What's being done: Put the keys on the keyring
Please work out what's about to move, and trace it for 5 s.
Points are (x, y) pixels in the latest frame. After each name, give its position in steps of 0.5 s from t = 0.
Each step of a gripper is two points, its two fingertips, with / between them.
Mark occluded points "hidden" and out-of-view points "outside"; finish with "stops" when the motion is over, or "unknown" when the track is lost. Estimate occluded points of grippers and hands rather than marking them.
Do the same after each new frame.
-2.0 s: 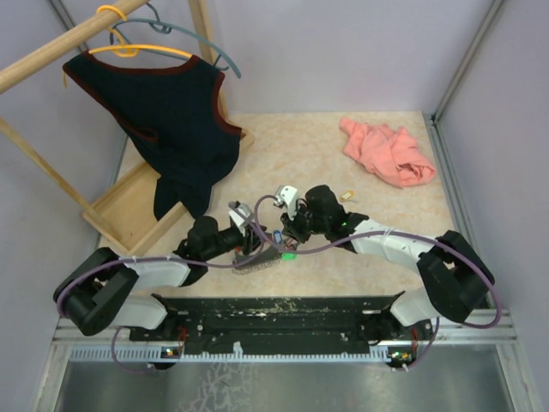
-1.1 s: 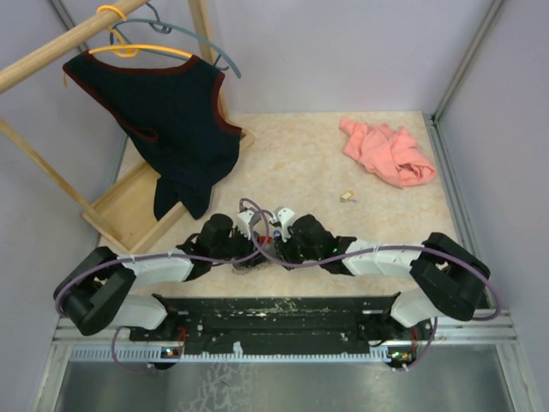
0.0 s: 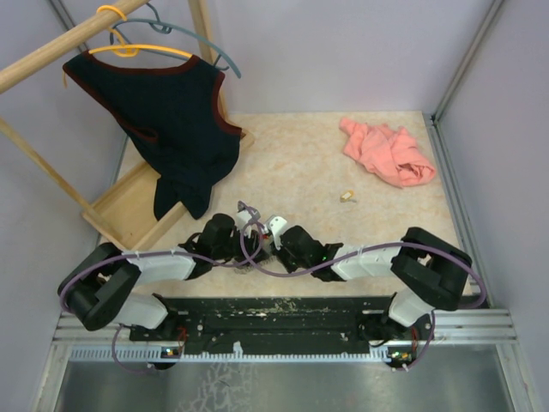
grey metal keyring with red handle: (256, 255) (256, 255) (256, 255) (258, 253) (259, 253) (264, 253) stops
key with blue tag: (266, 231) (266, 231) (266, 231) (268, 226) hidden (285, 233) stops
robot's left gripper: (265, 254)/(268, 256) (264, 254)/(268, 256) (265, 255)/(268, 257) (265, 255)/(268, 257) (269, 246)/(272, 250) (275, 247)/(277, 252) stops
robot's right gripper: (277, 258)/(279, 257) (281, 256)/(282, 255) (280, 256)/(282, 253) (280, 252)/(281, 251) (284, 250)/(284, 250) (288, 244)/(288, 244) (290, 234)/(294, 231) (284, 246)/(288, 245) (285, 248)/(288, 248) stops

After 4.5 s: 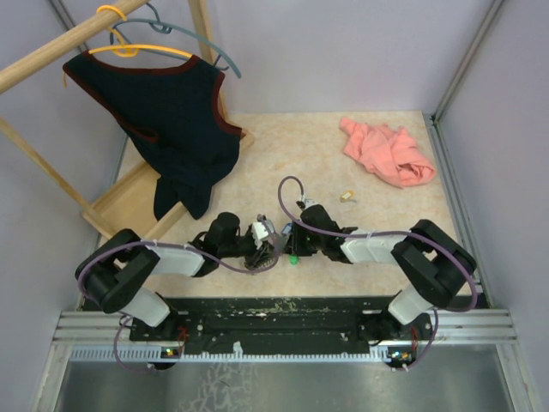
grey metal keyring with red handle: (269, 251) (265, 251) (260, 248) (257, 244) (258, 245) (257, 246) (256, 249) (256, 250) (256, 250) (265, 235) (266, 240)
robot's left gripper: (275, 250)/(276, 254) (275, 246)/(277, 250) (272, 233)/(274, 237) (264, 230)/(266, 233) (261, 237)/(262, 240) (262, 235)/(263, 238) (260, 232)/(261, 237) (264, 233)/(264, 237) (266, 236)/(266, 236) (265, 222)/(265, 222) (273, 225)/(273, 225)
robot's right gripper: (284, 250)/(286, 250) (285, 248)/(285, 248) (280, 237)/(280, 237) (269, 228)/(269, 227) (266, 228)/(266, 228) (265, 231)/(265, 230) (268, 232)/(268, 232) (267, 234)/(267, 233) (267, 234)/(267, 233) (275, 224)/(278, 217) (278, 229)/(280, 222)

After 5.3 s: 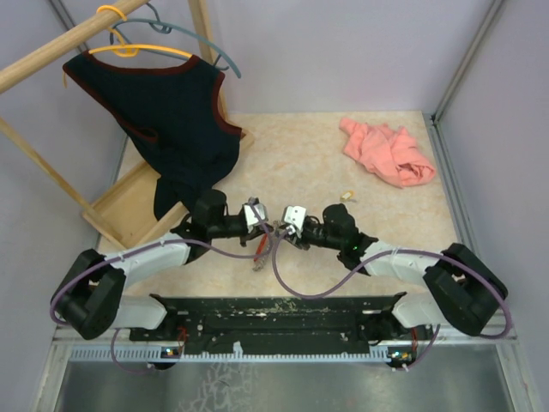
grey metal keyring with red handle: (264, 248) (264, 251) (267, 250) (271, 247) (273, 247) (275, 245) (274, 246) (273, 249) stops
robot's right gripper: (277, 234)/(279, 227) (276, 232)/(277, 228) (277, 233)/(277, 233) (278, 230)/(278, 230) (277, 230)/(277, 229) (276, 229)/(276, 228) (275, 229)/(275, 229) (278, 234)/(280, 226) (288, 216)/(300, 205) (333, 196)/(347, 197) (340, 196)/(350, 197)

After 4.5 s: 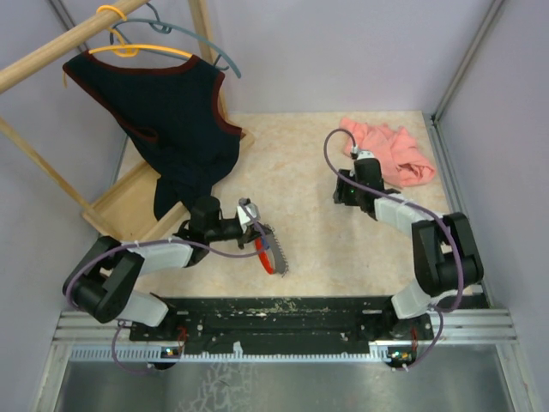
key with yellow tag: hidden hidden (349, 198) (349, 210) (347, 226) (347, 228) (347, 229) (348, 229) (349, 227) (349, 227) hidden
robot's right gripper: (334, 196)/(347, 197) (340, 196)/(350, 197) (343, 188)/(347, 188) (347, 206)/(351, 206) (345, 218)/(352, 218) (335, 219)/(343, 216) (339, 223)/(343, 220) (339, 222)/(341, 221) (341, 220)/(342, 219) (340, 220)/(341, 219) (318, 212)/(318, 212)

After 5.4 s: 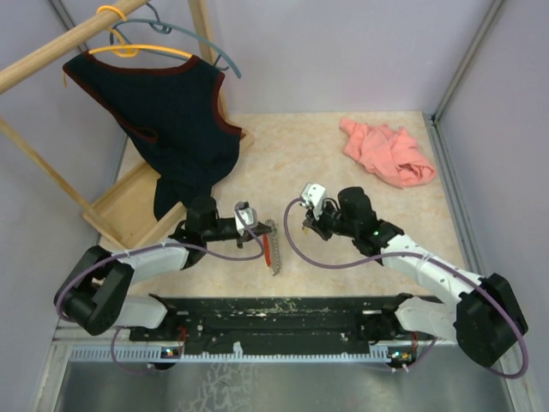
grey metal keyring with red handle: (271, 247) (269, 252) (270, 254) (271, 256) (269, 258) stops
key with yellow tag: (305, 228) (297, 230) (292, 236) (288, 242) (286, 244) hidden hidden hidden hidden hidden hidden
robot's left gripper: (272, 230)/(272, 230) (269, 233)/(269, 233) (271, 237)/(271, 237) (274, 239)/(274, 239) stops
robot's right gripper: (303, 222)/(304, 222) (299, 226)/(299, 226) (291, 233)/(291, 232) (284, 241)/(284, 241) (283, 240)/(283, 239) (282, 238)/(282, 238) (280, 242)/(280, 242) stops

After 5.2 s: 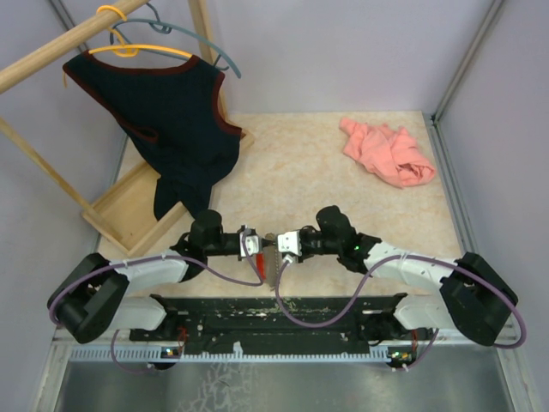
grey metal keyring with red handle: (268, 260) (268, 260) (269, 260) (269, 260) (270, 260) (271, 257) (272, 255) (272, 254) (272, 253) (274, 251) (275, 248)
robot's left gripper: (274, 244)/(274, 244) (275, 244)/(275, 244) (275, 242)/(275, 242) (275, 240)/(275, 240) (274, 239)/(274, 239) (274, 238)/(274, 238) (275, 235)/(275, 235) (275, 236)/(275, 236) (275, 237)/(275, 237) (276, 230)/(276, 230) (274, 231)/(275, 232)
robot's right gripper: (279, 243)/(279, 243) (277, 243)/(277, 243) (275, 242)/(275, 241) (274, 240)/(274, 239) (275, 239)/(275, 239) (275, 241)/(275, 238) (279, 235)/(280, 229) (280, 239)/(280, 236) (281, 237)/(281, 236) (279, 232)/(279, 232) (281, 228)/(281, 228)

